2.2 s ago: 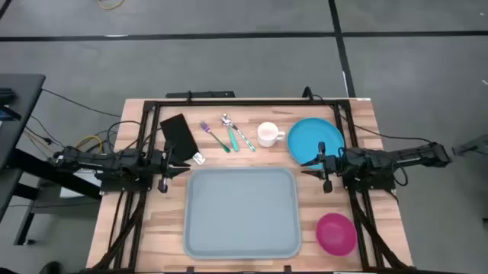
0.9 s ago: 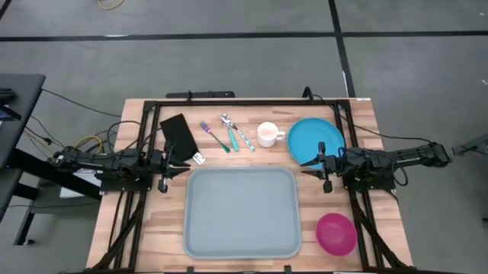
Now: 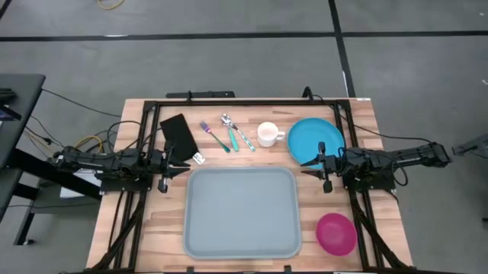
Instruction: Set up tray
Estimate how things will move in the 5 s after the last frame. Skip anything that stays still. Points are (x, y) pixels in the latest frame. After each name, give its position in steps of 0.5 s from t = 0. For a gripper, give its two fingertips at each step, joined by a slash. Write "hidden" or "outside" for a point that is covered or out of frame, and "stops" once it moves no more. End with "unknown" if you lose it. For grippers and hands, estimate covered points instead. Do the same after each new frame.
robot's right gripper: (301, 172)/(300, 166) (301, 171)/(300, 166) (301, 171)/(300, 167) (301, 156)/(301, 156) (304, 141)/(304, 141) (275, 136)/(278, 133) (268, 136)/(270, 131) (267, 142)/(268, 138) (266, 140)/(267, 135) (263, 142)/(267, 132) (262, 145)/(265, 137)

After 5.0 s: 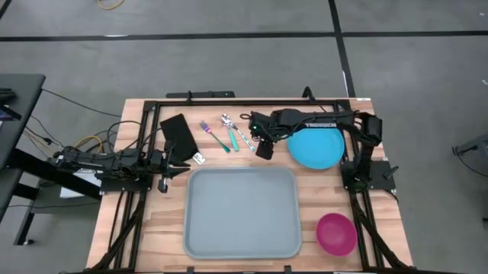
white mug: (268, 134) (268, 134) (272, 134) (281, 146) (285, 166) (284, 175) stops
robot's right gripper: (262, 145)/(265, 137) (263, 144)/(265, 141) (271, 145)/(271, 144) (283, 152)/(283, 152) (282, 180)/(282, 180) (281, 186)/(281, 186) (277, 185)/(278, 185) (278, 183)/(278, 182) (277, 186)/(279, 179) (282, 177)/(284, 166) (311, 166)/(315, 157)

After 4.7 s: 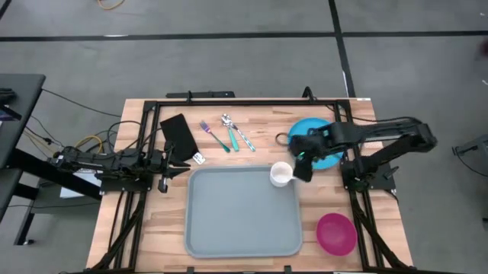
blue plate: (316, 143) (316, 143) (316, 143) (315, 141) (315, 139) (293, 133) (271, 126) (242, 149) (247, 195) (257, 221) (263, 216)
robot's right gripper: (296, 165)/(299, 154) (316, 169)/(320, 160) (315, 171)/(317, 162) (314, 172)/(316, 164) (311, 164)/(311, 163) (297, 148)/(297, 148) (281, 148)/(281, 148) (258, 173)/(258, 173) (262, 223)/(262, 223) (267, 249)/(267, 249) (269, 249)/(269, 249)

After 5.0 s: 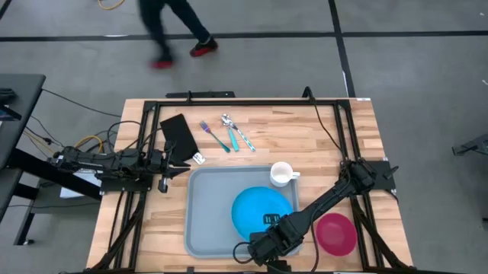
pink bowl: (336, 234) (336, 234) (336, 234) (336, 234) (336, 234) (336, 234) (338, 229) (331, 226) (313, 221) (288, 213) (272, 211)
robot's right gripper: (269, 249)/(269, 249) (273, 247)/(273, 246) (272, 250)/(272, 244) (296, 235)/(300, 225) (316, 247)/(323, 240) (315, 250)/(321, 243) (321, 243)/(323, 241) (322, 242)/(322, 242) (300, 245)/(300, 245) (273, 226)/(273, 226) (270, 233)/(270, 233)

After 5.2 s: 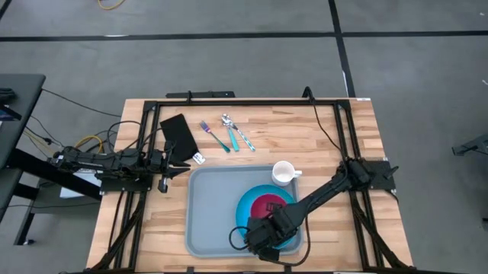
robot's left gripper: (190, 166)/(190, 169) (190, 166)/(190, 169) (190, 166)/(190, 169) (190, 166)/(190, 169) (190, 166)/(190, 169) (190, 167)/(190, 169) (190, 167)/(190, 169) (190, 167)/(190, 169) (190, 167)/(190, 169) (191, 161)/(191, 163) (190, 155)/(190, 155)
robot's right gripper: (268, 235)/(268, 234) (263, 236)/(264, 227) (271, 225)/(268, 211) (314, 189)/(308, 177) (335, 173)/(328, 162) (329, 175)/(322, 164) (317, 182)/(312, 173) (312, 187)/(308, 177) stops

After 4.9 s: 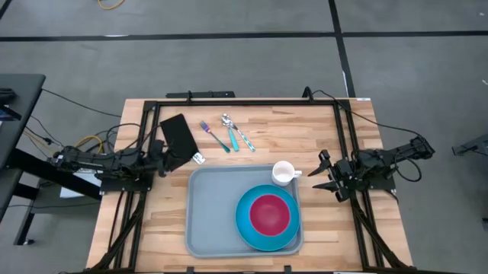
black napkin with white tag: (180, 138) (180, 138) (180, 138) (180, 138) (180, 138) (180, 138) (180, 139) (182, 139) (191, 140) (201, 155) (205, 177)
robot's left gripper: (190, 158)/(190, 159) (188, 149)/(188, 149) (197, 149)/(198, 150) (183, 152)/(188, 157) (185, 149)/(191, 157) (176, 155)/(182, 163) (179, 158)/(182, 162) (180, 160)/(181, 160) (190, 157)/(190, 157) (195, 175)/(195, 175) (195, 197)/(195, 197)

